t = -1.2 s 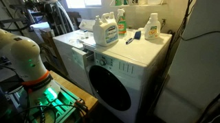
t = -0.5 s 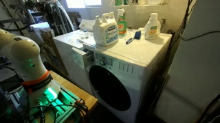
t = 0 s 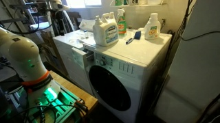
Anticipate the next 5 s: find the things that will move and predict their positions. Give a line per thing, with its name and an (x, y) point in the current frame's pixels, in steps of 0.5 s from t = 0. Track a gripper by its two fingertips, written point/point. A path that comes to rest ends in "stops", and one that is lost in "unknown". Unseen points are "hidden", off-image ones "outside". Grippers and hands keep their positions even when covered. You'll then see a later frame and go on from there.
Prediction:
white detergent drawer: (83, 56) (84, 56) (84, 56) (85, 56) (89, 54) stops
gripper: (64, 36)/(62, 35) (67, 48)/(64, 47) (71, 55)/(70, 55) (78, 53)/(78, 53) (85, 52)/(85, 51) (87, 51)/(87, 51) (88, 51)/(87, 51) (86, 57)/(85, 57) (73, 50)/(72, 50) (69, 30)/(64, 31) (67, 23)/(61, 23)

